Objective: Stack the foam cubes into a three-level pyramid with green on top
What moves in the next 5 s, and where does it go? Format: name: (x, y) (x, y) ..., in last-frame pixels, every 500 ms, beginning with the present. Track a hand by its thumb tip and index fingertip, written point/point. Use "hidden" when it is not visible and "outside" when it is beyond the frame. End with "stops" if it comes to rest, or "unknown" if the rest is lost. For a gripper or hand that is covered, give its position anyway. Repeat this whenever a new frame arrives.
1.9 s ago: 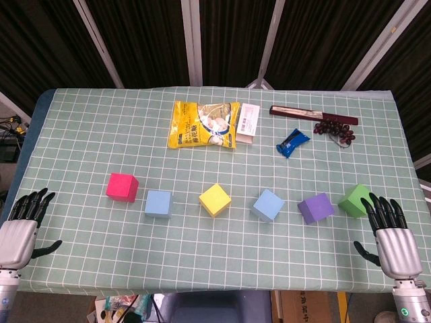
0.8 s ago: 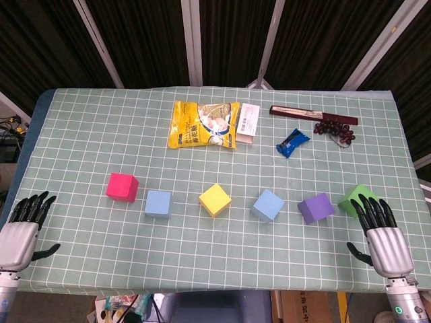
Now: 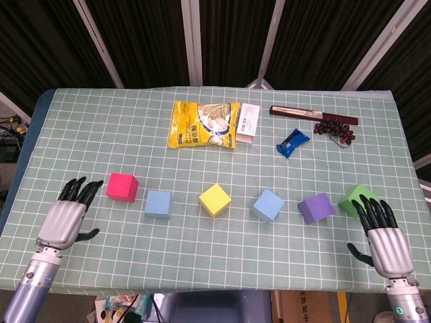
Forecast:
light blue foam cube: (158, 204) (158, 204) (158, 204) (161, 202) (170, 197) (186, 189) (200, 186) (206, 185) (203, 181) (202, 180) (205, 182)
yellow foam cube: (215, 200) (215, 200) (215, 200) (215, 200) (215, 200) (218, 200) (226, 200) (232, 201) stops
left robot hand: (98, 230)/(102, 182) (133, 227)/(142, 181) (152, 222)/(163, 179) (162, 217)/(173, 178) (174, 209)/(186, 172) (190, 203)/(203, 167) (201, 201)/(215, 166) (207, 199)/(221, 165) (203, 195)/(217, 160) (202, 193)/(214, 159) (205, 195)/(218, 160)
right robot hand: (348, 244)/(352, 201) (350, 244)/(355, 200) (351, 244)/(356, 200) (351, 244)/(358, 199) (353, 244)/(361, 200) stops

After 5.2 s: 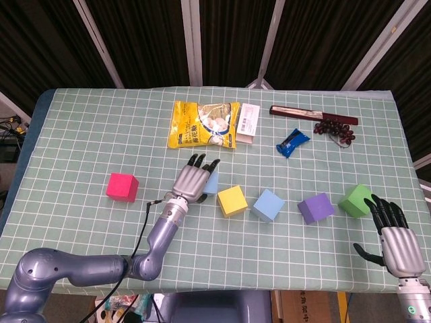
left robot hand: (206, 195)/(219, 160) (203, 196)/(216, 161) (196, 196)/(209, 157) (177, 195)/(188, 151) (119, 208)/(119, 160) (75, 230)/(65, 182) (74, 230)/(63, 182) (72, 228)/(61, 181) stops
right robot hand: (354, 244)/(364, 199) (354, 244)/(364, 199) (354, 244)/(364, 199) (355, 244)/(365, 199) (354, 242)/(364, 197) (341, 236)/(345, 190) (292, 229)/(279, 186) (254, 230)/(233, 191) (244, 224)/(224, 186) (238, 217)/(220, 179) (237, 214)/(223, 175)

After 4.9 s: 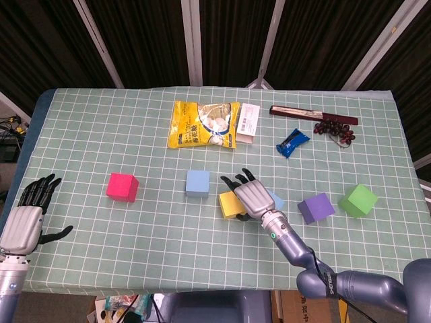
yellow foam cube: (233, 204) (235, 199) (237, 190) (234, 185) (230, 184) (226, 184) (223, 184) stops
right robot hand: (237, 215)/(222, 177) (237, 211)/(228, 169) (238, 202)/(232, 159) (234, 197)/(229, 155) (230, 195)/(225, 154) (226, 196)/(220, 155) (223, 196)/(218, 155) (222, 196)/(216, 155) (221, 196)/(215, 155) (222, 197)/(215, 159) (223, 203)/(213, 163)

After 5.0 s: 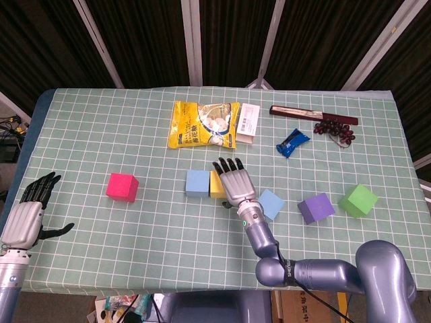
light blue foam cube: (267, 205) (267, 205) (269, 205) (275, 202) (277, 198) (274, 196) (267, 193) (261, 188) (256, 185) (253, 186) (251, 186)
right robot hand: (223, 203)/(213, 163) (232, 212)/(222, 169) (261, 214)/(254, 171) (274, 215)/(271, 173) (280, 210)/(279, 169) (276, 209)/(272, 167) (271, 207)/(265, 165) (266, 201)/(256, 160) (262, 197)/(248, 158) (260, 198)/(246, 159) (257, 198)/(244, 159)

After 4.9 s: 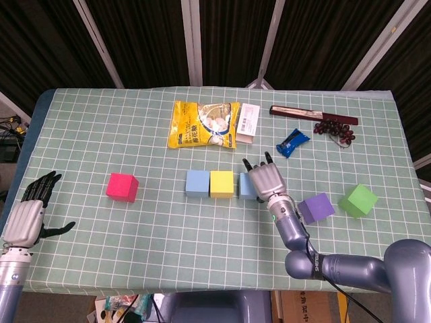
right robot hand: (257, 198)/(244, 159) (257, 197)/(243, 159) (254, 197)/(241, 158) (253, 196)/(240, 158) (252, 197)/(238, 159) (250, 198)/(237, 159) (250, 198)/(237, 159) (251, 199)/(240, 160) (254, 204)/(243, 164) (269, 217)/(261, 175) (269, 224)/(262, 183)

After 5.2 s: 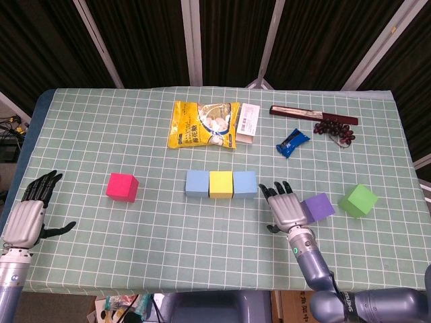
left robot hand: (75, 223)/(62, 174) (76, 223)/(63, 175) (76, 223)/(63, 175) (76, 223)/(63, 175) (76, 223)/(63, 175) (76, 223)/(63, 175) (75, 223)/(62, 175) (72, 223)/(59, 175) (70, 220)/(55, 172) (67, 216)/(52, 167) (66, 213)/(50, 163)
right robot hand: (267, 226)/(260, 185) (264, 223)/(257, 182) (260, 223)/(252, 182) (257, 224)/(250, 183) (255, 226)/(247, 185) (257, 225)/(250, 184) (265, 225)/(258, 183) (285, 222)/(279, 179) (304, 224)/(299, 180) (318, 228)/(312, 184) (326, 228)/(319, 185)

